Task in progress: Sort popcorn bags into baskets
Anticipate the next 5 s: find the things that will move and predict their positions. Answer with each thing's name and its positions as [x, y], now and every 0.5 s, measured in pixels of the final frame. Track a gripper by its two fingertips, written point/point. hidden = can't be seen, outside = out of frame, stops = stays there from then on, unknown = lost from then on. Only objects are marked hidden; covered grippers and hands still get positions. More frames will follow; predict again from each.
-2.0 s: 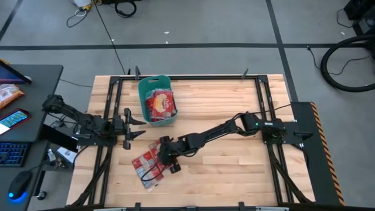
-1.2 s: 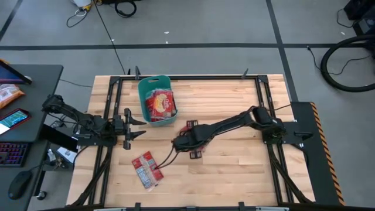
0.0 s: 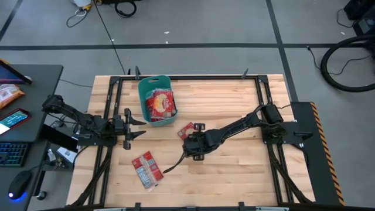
robot's right gripper: [194, 142]/[194, 137] [193, 143]/[193, 137] [194, 143]/[194, 138] [194, 143]/[194, 138] [194, 143]/[194, 138] [194, 143]/[194, 138] [191, 143]/[192, 138] [182, 143]/[184, 136] stops

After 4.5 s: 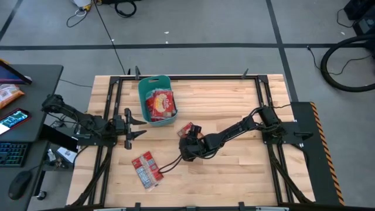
red popcorn bag with yellow picture: [196, 139] [196, 139] [196, 138] [196, 138] [195, 139] [196, 135] [199, 127] [186, 114] [174, 101] [164, 95] [159, 98]
robot's right gripper: [183, 144]/[186, 135] [184, 145]/[186, 135] [188, 145]/[190, 135] [186, 145]/[189, 136] [188, 147]/[190, 140] [192, 144]/[192, 144] [194, 134]/[194, 133] [190, 114]/[190, 114] [174, 100]/[174, 99] [167, 103]/[166, 102] [160, 114]/[160, 113]

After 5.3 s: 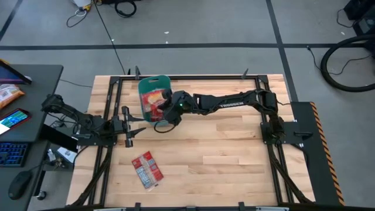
red popcorn bag with yellow picture: [156, 100] [157, 103] [158, 106] stops
robot's left gripper: [146, 120]/[147, 127] [146, 120]/[147, 127] [146, 120]/[147, 127] [145, 144]/[141, 151] [148, 156]/[145, 162] [145, 168]/[144, 174] [144, 172]/[142, 179] [149, 164]/[147, 171] [147, 166]/[145, 170] [147, 169]/[147, 169] [148, 164]/[148, 164]
robot's right gripper: [158, 108]/[157, 107] [158, 114]/[157, 113] [160, 117]/[159, 112] [167, 149]/[166, 144] [170, 164]/[169, 159] [176, 172]/[175, 167] [181, 175]/[180, 171] [180, 178]/[179, 174] [181, 180]/[180, 175] [181, 180]/[180, 175] [190, 174]/[189, 170]

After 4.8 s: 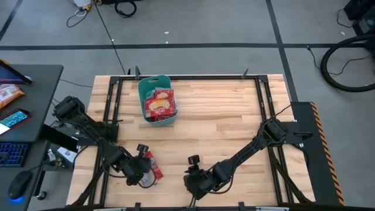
red popcorn bag with instruction panels: [148, 169] [151, 157] [153, 144] [155, 131] [157, 114] [158, 104] stops
robot's left gripper: [147, 166]/[147, 166] [147, 160]/[147, 160] [147, 148]/[147, 148] [152, 125]/[152, 125] [156, 101]/[156, 101] [154, 99]/[154, 100] [153, 92]/[155, 96] [158, 99]/[159, 103] [153, 107]/[154, 109] [145, 109]/[146, 111] [144, 113]/[144, 115]
robot's right gripper: [186, 177]/[185, 173] [196, 167]/[196, 163] [203, 158]/[203, 155] [205, 151]/[205, 148] [202, 147]/[202, 144] [200, 145]/[200, 142] [205, 127]/[205, 125] [218, 116]/[219, 114] [228, 113]/[228, 111] [232, 106]/[233, 104] [234, 101]/[235, 100]

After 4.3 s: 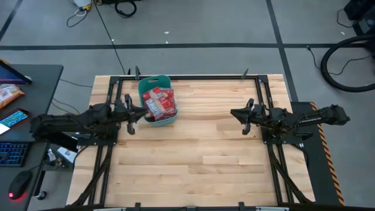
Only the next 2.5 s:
robot's left gripper: [149, 109]/[149, 111] [144, 111]/[144, 113] [143, 120]/[143, 120] stops
robot's right gripper: [230, 112]/[230, 110] [234, 101]/[235, 100] stops

